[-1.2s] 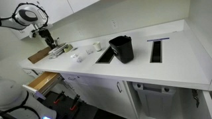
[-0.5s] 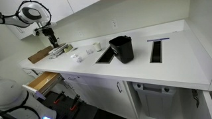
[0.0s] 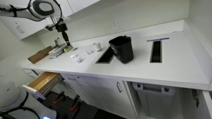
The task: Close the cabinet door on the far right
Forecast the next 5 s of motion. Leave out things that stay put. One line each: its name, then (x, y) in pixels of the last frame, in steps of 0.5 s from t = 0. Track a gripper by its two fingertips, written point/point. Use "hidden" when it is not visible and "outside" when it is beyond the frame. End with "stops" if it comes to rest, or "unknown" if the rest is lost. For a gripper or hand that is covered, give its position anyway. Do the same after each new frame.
gripper: (69, 45)/(69, 44) (88, 50)/(88, 45) (105, 60)/(107, 51) (113, 60)/(116, 51) (118, 63)/(122, 53) (144, 84)/(148, 69) (170, 103)/(173, 85) (181, 104)/(183, 85) outside/(209, 109) outside outside

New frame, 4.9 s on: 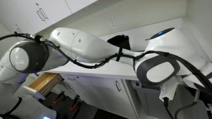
white cabinet door with metal handle: (207, 108) (207, 108) (207, 108) (200, 112) (180, 115) (160, 115) (158, 110) (161, 107) (165, 103) stops
gripper: outside outside outside outside outside (159, 109)/(159, 109) (156, 98)/(156, 98) (153, 93)/(153, 93) (147, 89)/(147, 89) (139, 84)/(139, 84) (130, 83)/(130, 83)

